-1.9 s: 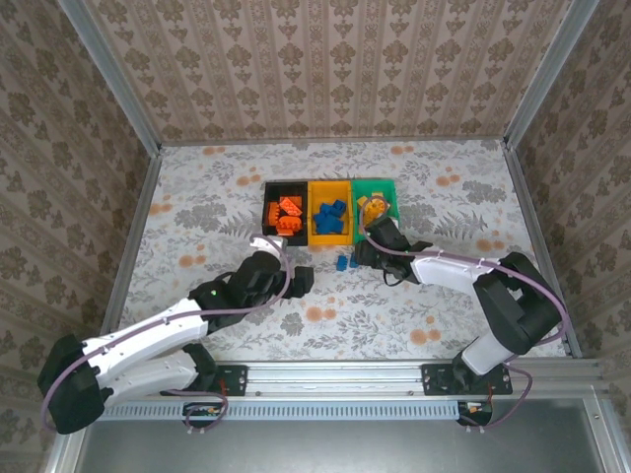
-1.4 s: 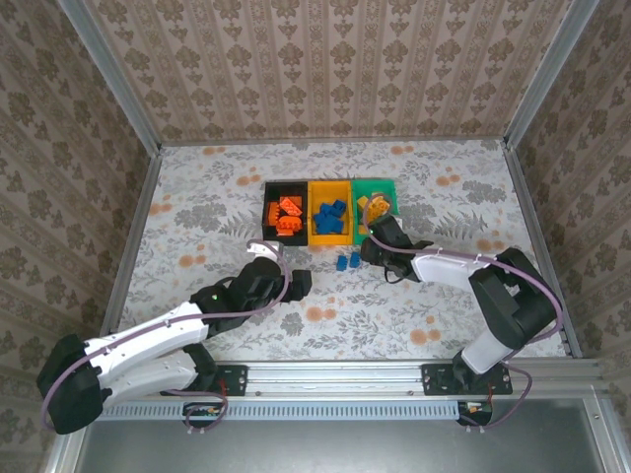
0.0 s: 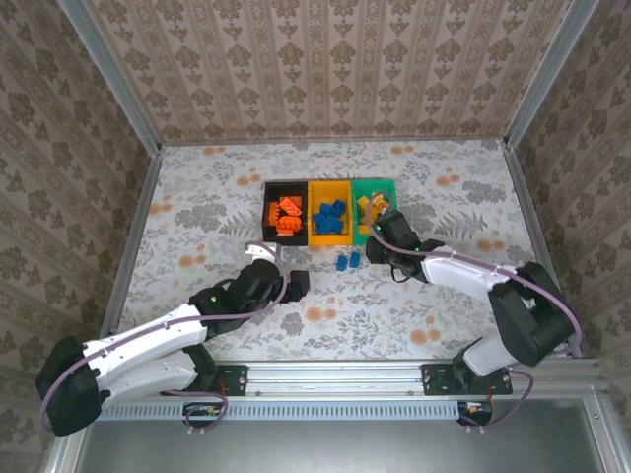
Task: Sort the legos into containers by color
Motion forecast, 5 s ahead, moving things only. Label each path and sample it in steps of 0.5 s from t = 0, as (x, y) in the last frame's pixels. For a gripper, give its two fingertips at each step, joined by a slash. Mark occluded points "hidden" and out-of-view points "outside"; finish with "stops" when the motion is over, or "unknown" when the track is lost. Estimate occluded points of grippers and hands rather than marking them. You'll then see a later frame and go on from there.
robot's left gripper: (268, 271)/(302, 273) (268, 271)/(302, 274) (271, 275)/(304, 278) (318, 265)/(344, 273) (329, 260)/(347, 266) (335, 265)/(341, 268) (327, 248)/(331, 250) (320, 248)/(347, 257) (321, 258)/(343, 264) (328, 259)/(338, 261) (324, 217)/(335, 219)
robot's right gripper: (371, 246)/(378, 247) (327, 218)/(335, 217) (312, 207)/(332, 206) (352, 217)/(378, 220) (377, 225)/(403, 229) (381, 224)/(408, 228) (383, 227)/(410, 232) (384, 231)/(411, 236) (390, 229)/(417, 234) stops

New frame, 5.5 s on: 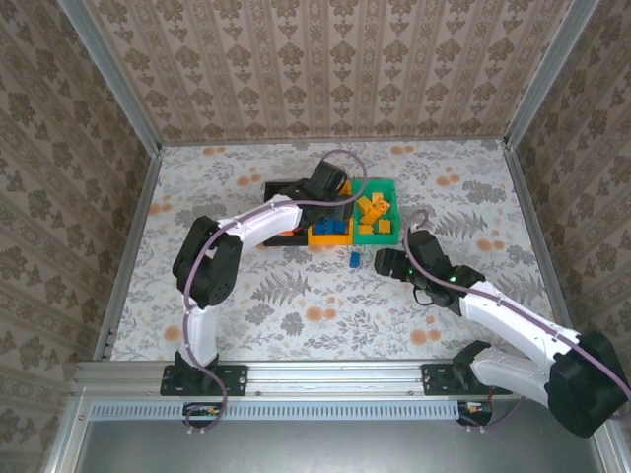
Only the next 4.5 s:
small blue lego brick: (354, 260) hidden hidden hidden hidden hidden (340, 216) stops
robot's left gripper: (324, 201)/(346, 205) (307, 192)/(343, 199) (263, 261)/(297, 264) (250, 273)/(284, 270) (242, 281)/(276, 277) (235, 281)/(268, 276) (197, 252)/(235, 242) (164, 240)/(199, 230) (184, 228)/(218, 225) (182, 226)/(216, 222)
robot's right gripper: (381, 257)/(408, 261) (358, 258)/(384, 260) (346, 255)/(365, 256) (354, 255)/(361, 255) (327, 220)/(335, 220) (319, 203)/(346, 202) (369, 222)/(405, 225) (391, 221)/(428, 227) (419, 209)/(457, 215) (433, 221)/(469, 225)

